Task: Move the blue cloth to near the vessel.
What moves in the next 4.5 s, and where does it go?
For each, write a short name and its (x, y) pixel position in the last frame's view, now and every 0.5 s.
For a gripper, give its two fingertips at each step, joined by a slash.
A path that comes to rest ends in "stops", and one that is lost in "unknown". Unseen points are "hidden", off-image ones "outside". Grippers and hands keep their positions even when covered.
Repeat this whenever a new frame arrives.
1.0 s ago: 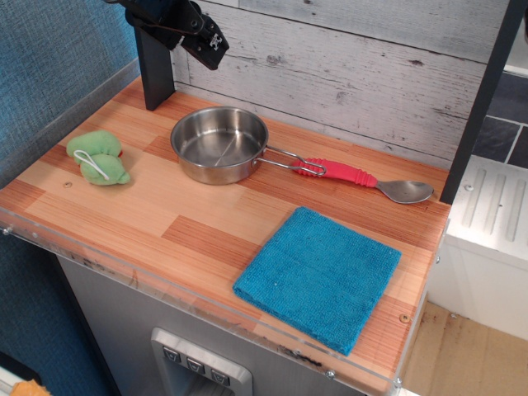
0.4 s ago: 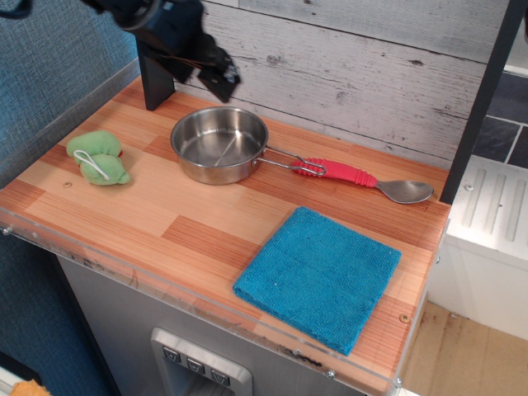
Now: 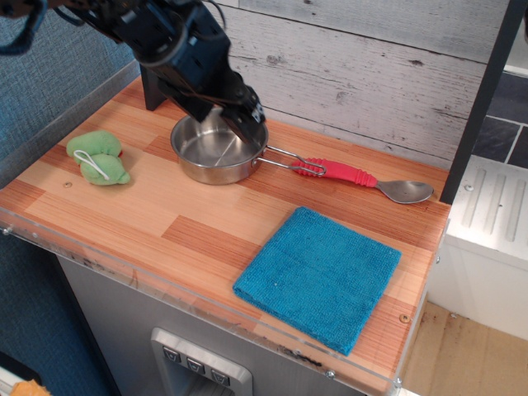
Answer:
blue cloth: (319, 277) (319, 277) (319, 277) (316, 274) (299, 261) (257, 230) (226, 207) (206, 198) (200, 196) (200, 196)
steel pan with wire handle: (223, 146) (223, 146) (223, 146) (223, 146) (223, 146) (222, 142) (220, 127) stops
black robot gripper: (200, 120)/(249, 143) (241, 196)/(295, 224) (268, 254)/(324, 289) (276, 279)/(333, 314) (259, 269)/(314, 299) (220, 241)/(274, 259) (190, 219)/(245, 230) (168, 208)/(223, 214) (158, 196)/(217, 200) (160, 131)/(224, 140)

